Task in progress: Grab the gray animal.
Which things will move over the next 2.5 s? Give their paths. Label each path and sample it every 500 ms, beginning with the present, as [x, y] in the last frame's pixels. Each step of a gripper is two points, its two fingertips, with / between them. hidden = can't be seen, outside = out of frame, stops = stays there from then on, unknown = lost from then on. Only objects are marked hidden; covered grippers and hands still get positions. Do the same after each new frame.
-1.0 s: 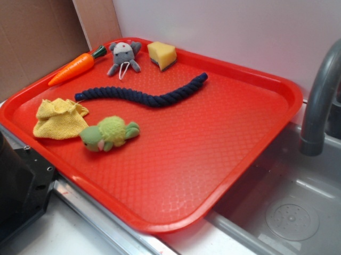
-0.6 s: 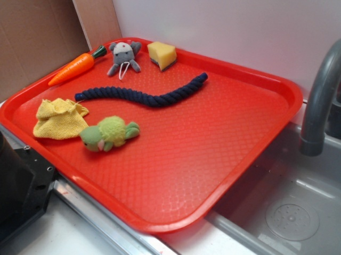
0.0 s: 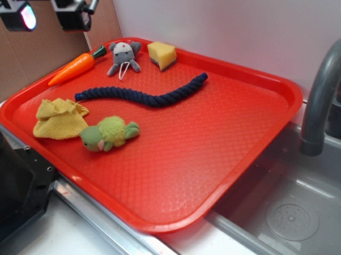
robot's right gripper: [28, 27]/[72, 27] [48, 39]/[90, 36] [56, 50]/[96, 47] [86, 55]/[121, 48] [96, 52]/[128, 43] [114, 59]/[139, 55]

